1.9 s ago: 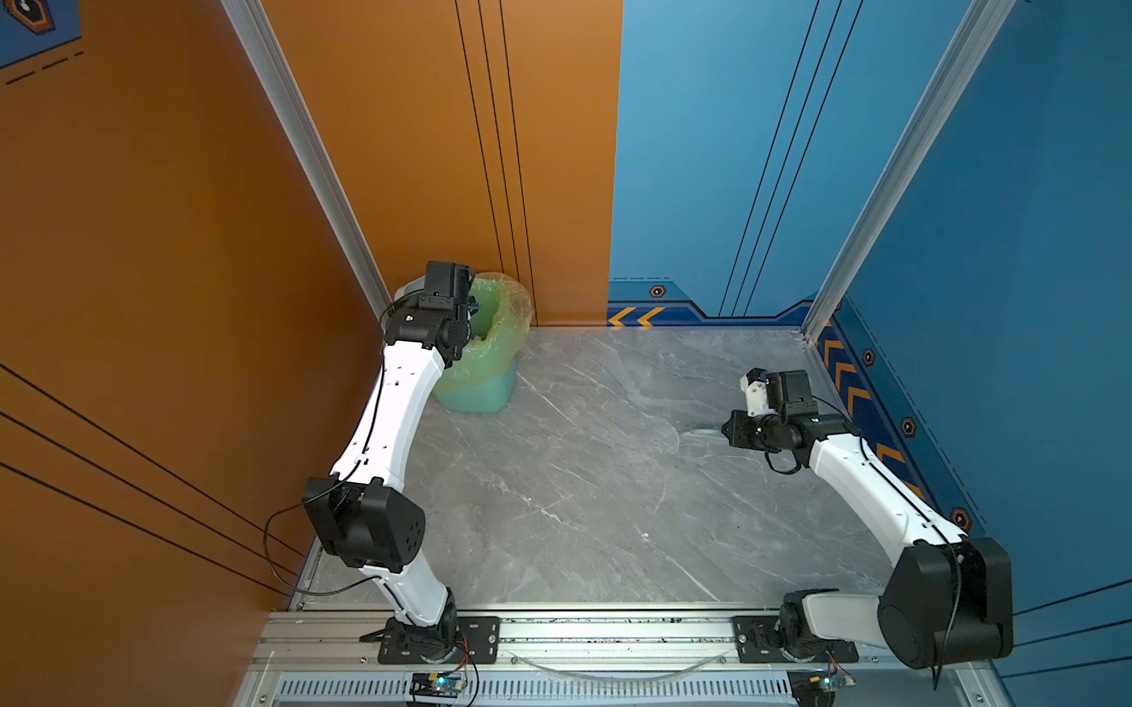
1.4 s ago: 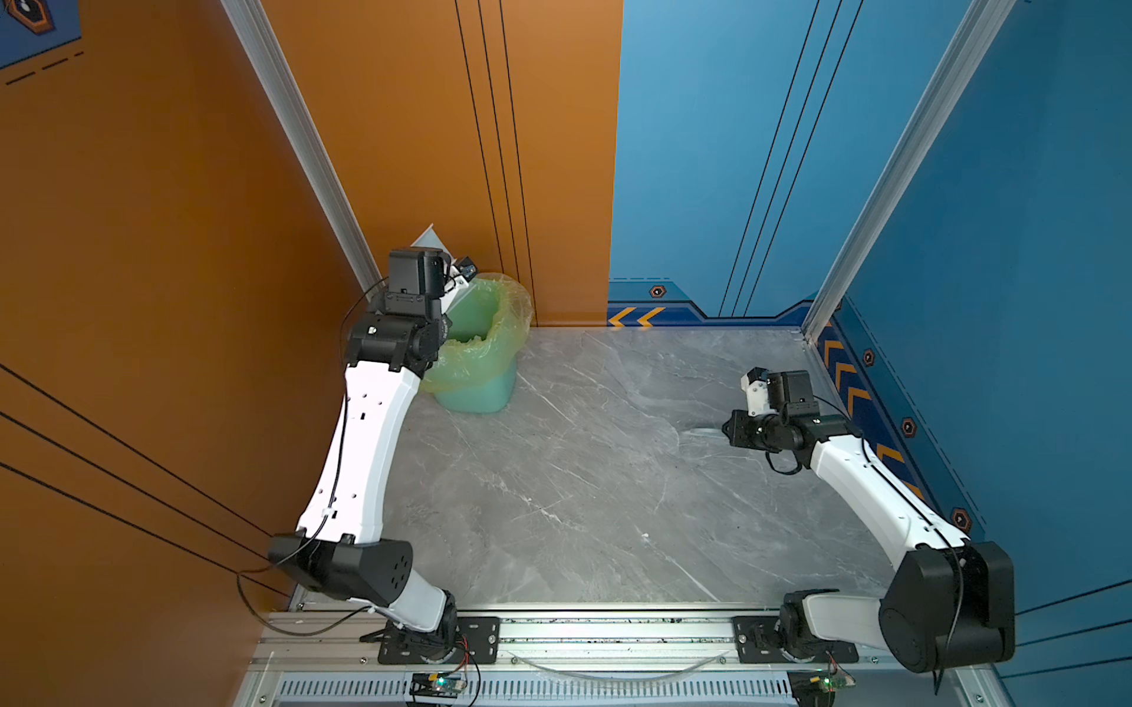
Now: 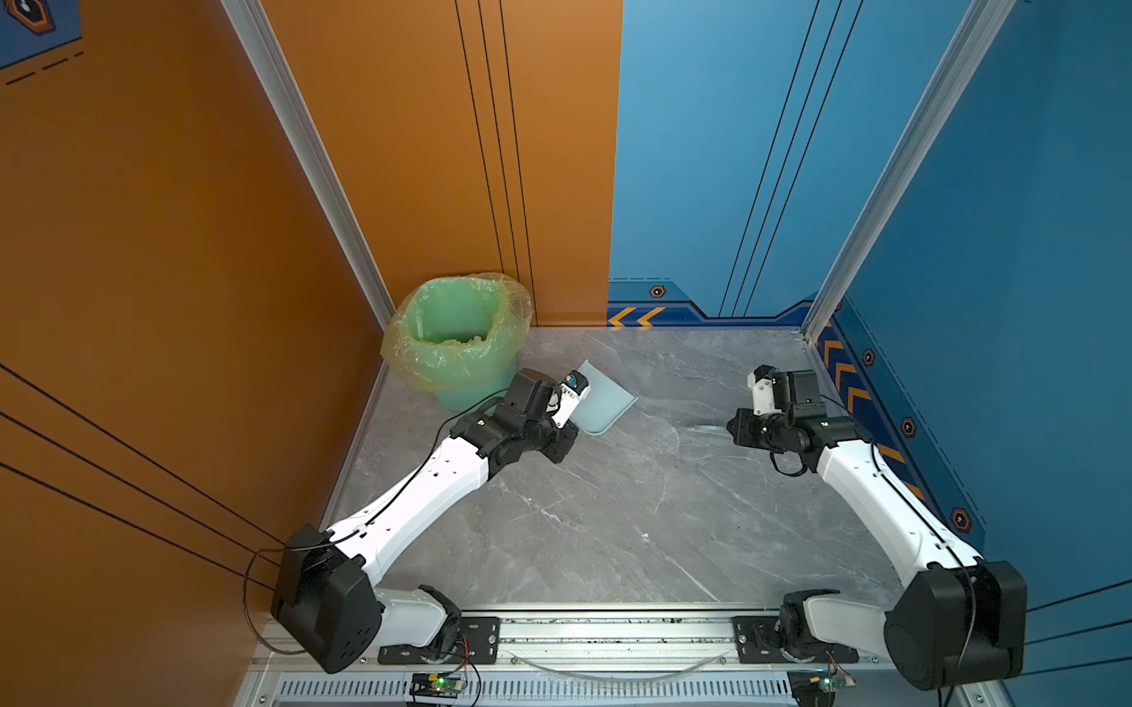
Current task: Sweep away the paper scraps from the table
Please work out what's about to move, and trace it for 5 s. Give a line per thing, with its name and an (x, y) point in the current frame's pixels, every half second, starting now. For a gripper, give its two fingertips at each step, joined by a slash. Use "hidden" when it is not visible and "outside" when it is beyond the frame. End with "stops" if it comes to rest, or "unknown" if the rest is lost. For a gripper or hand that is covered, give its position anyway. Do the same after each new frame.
grey-blue dustpan: (598, 399) (614, 424) (620, 428) (631, 422) (629, 428) (627, 431) stops
hand brush with white bristles: (709, 430) (709, 430) (706, 432) (698, 446) (686, 457) (679, 463) (677, 463) (676, 464) (671, 460) stops
robot's left gripper: (568, 426)/(576, 432) (590, 449)/(597, 454) (595, 451)/(602, 455) (613, 440)/(620, 444) (611, 445)/(618, 449) (604, 449)/(613, 453) (603, 449)/(614, 453) (605, 448)/(616, 451) (605, 444)/(619, 447) (604, 437)/(619, 440) (595, 435)/(610, 438)
robot's right gripper: (729, 426)/(736, 428) (727, 424)/(735, 425) (726, 425)/(733, 426) (714, 440)/(721, 441) (701, 449)/(708, 450) (694, 454)/(700, 454) (694, 454)/(700, 455) (689, 454)/(696, 454) (678, 455)/(684, 456) (671, 444)/(678, 445) (680, 439)/(687, 441)

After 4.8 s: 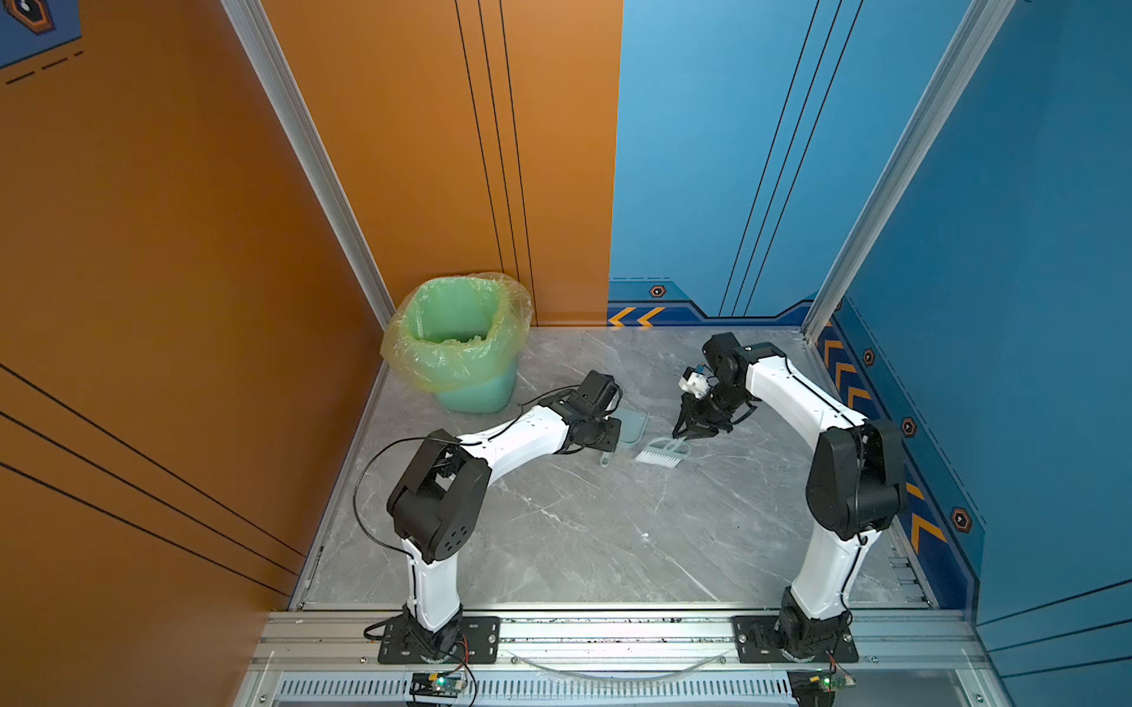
hand brush with white bristles: (663, 452) (661, 468) (656, 475) stops
robot's left gripper: (599, 434)/(614, 437) (592, 435)/(606, 438) (588, 441)/(602, 445) (561, 424)/(601, 439) (517, 433)/(560, 452) (463, 445)/(508, 459) (447, 452)/(492, 458) (459, 441)/(502, 449) (467, 437)/(508, 447) (472, 429)/(512, 440) (469, 424)/(510, 434)
robot's right gripper: (675, 436)/(682, 438) (674, 442)/(687, 446) (668, 434)/(687, 440) (672, 416)/(691, 422) (688, 420)/(709, 421) (706, 417)/(728, 417) (714, 415)/(739, 413) (730, 417)/(755, 416) (731, 423)/(756, 423) stops

